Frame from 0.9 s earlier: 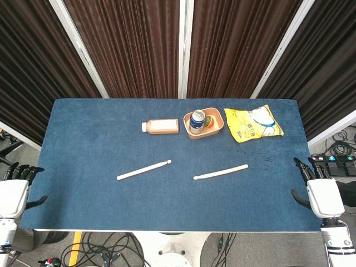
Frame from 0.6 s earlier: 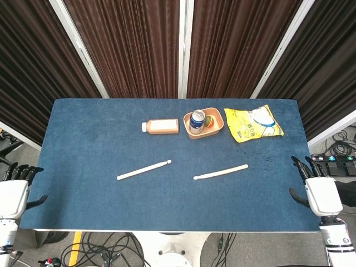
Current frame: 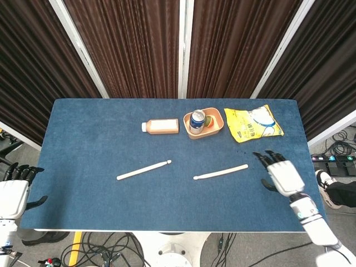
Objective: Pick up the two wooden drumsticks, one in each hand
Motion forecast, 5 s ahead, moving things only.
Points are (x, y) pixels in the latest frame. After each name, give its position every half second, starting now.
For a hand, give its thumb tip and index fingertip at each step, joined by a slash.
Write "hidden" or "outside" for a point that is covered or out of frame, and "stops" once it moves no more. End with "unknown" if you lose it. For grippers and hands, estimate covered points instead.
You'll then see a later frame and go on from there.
wooden drumstick: (221, 172) (221, 172) (221, 172) (220, 172) (226, 165) (245, 150) (247, 153) (248, 155) (249, 155) stops
left robot hand: (47, 196)/(44, 169) (46, 197)/(43, 170) (46, 197)/(43, 170) (47, 195)/(44, 168) (64, 186)/(63, 162) (102, 178)/(105, 160) (118, 179)/(122, 166) (129, 181)/(128, 169) (130, 181)/(130, 169) (131, 180)/(130, 170) (131, 177)/(130, 169)
right robot hand: (261, 180)/(253, 152) (238, 173)/(230, 162) (236, 173)/(231, 165) (236, 172)/(231, 164) (243, 166)/(240, 158) (265, 154)/(264, 147) (266, 157)/(265, 150) (266, 159)/(265, 152) (266, 159)/(265, 152) stops

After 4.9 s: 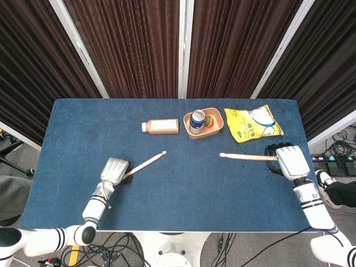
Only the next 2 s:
wooden drumstick: (250, 157) (252, 159) (254, 160) (242, 168) (202, 179)
wooden drumstick: (142, 166) (143, 166) (144, 166) (147, 160) (168, 166)
left robot hand: (131, 177)/(130, 169) (132, 177)/(131, 169) (132, 177)/(132, 169) (133, 175)/(132, 168) (151, 179)/(151, 170)
right robot hand: (266, 161)/(266, 154) (269, 164)/(269, 157) (270, 165)/(270, 157) (257, 175)/(256, 167) (214, 187)/(214, 180)

